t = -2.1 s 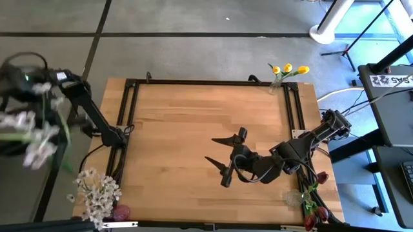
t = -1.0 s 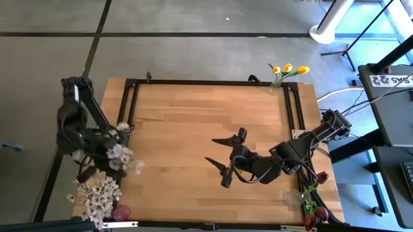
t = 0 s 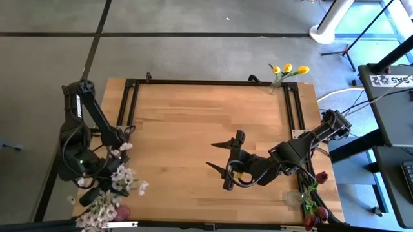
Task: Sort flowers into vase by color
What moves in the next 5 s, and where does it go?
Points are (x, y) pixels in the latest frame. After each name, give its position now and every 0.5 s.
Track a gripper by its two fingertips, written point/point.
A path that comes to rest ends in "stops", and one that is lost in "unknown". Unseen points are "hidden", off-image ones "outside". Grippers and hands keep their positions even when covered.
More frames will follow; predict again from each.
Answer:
pale pink blossom branch: (114, 179) (112, 183) (111, 187) (110, 191) (100, 188) (92, 199) (95, 203) (97, 203) (95, 205) stops
robot's left gripper: (128, 195)/(128, 195) (127, 199)/(127, 199) (124, 199)/(124, 199) (123, 205)/(123, 205) (119, 199)/(119, 199) (109, 210)/(109, 210) (111, 214)/(111, 214) (116, 209)/(111, 213) (113, 205)/(103, 211) (110, 200)/(99, 207) (107, 183)/(95, 190)

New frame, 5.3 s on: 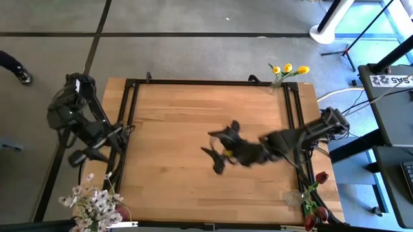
robot's left gripper: (122, 159)/(113, 167) (160, 141)/(158, 145) (179, 120)/(179, 122) (179, 115)/(179, 118) (172, 124)/(172, 127) (166, 126)/(166, 129) (165, 131)/(164, 134) stops
robot's right gripper: (202, 148)/(210, 134) (198, 128)/(200, 122) (228, 130)/(228, 129) (240, 131)/(240, 130) (257, 139)/(257, 138) (262, 135)/(262, 134) stops

